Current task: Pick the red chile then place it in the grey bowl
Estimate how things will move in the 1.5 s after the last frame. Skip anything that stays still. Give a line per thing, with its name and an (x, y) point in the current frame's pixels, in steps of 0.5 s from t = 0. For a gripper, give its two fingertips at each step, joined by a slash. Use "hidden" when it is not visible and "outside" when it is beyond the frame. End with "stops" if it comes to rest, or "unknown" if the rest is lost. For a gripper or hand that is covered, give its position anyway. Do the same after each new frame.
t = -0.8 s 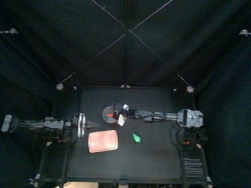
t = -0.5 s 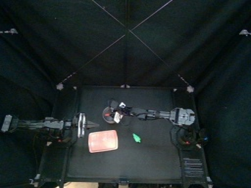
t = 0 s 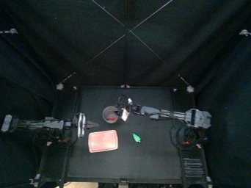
right gripper: (116, 106)/(113, 112) (135, 121)/(135, 128) (144, 122)/(145, 130) (154, 124)/(155, 131)

